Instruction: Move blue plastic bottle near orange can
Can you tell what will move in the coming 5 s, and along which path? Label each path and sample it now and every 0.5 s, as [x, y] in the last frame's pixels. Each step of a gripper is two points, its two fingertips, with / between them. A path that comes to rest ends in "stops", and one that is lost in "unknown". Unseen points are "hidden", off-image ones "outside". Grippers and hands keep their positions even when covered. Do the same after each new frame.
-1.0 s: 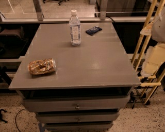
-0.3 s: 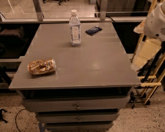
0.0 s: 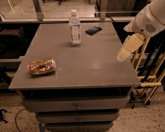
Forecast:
robot gripper: [119, 59]/[125, 29] [109, 54]/[119, 28] [99, 50]/[111, 26] [88, 46]/[102, 22] [77, 43]/[93, 18] [73, 36]/[89, 16] [68, 33]/[85, 16] [63, 31]/[81, 16] [62, 29]/[78, 17] [64, 25]/[72, 18] [65, 26]/[72, 18]

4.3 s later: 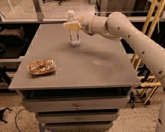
clear plastic water bottle: [73, 30] [74, 30] [74, 30] [72, 31] [68, 34] [64, 37] [61, 39] [58, 41] [55, 43] [54, 45] [54, 45]
robot gripper: [64, 25]/[71, 19] [65, 26]/[72, 18] [65, 26]/[73, 17] [64, 27]/[71, 17] [60, 30]/[67, 20] [56, 33]/[63, 23] [53, 36]/[59, 26] [50, 38]/[56, 28] [47, 40]/[52, 30] [46, 42]/[51, 31] [45, 42]/[51, 31]

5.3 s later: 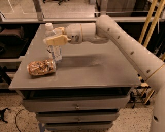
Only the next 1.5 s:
robot gripper: [44, 42]/[50, 31] [46, 46]/[50, 29] [49, 48]/[52, 27] [51, 47]/[54, 26]

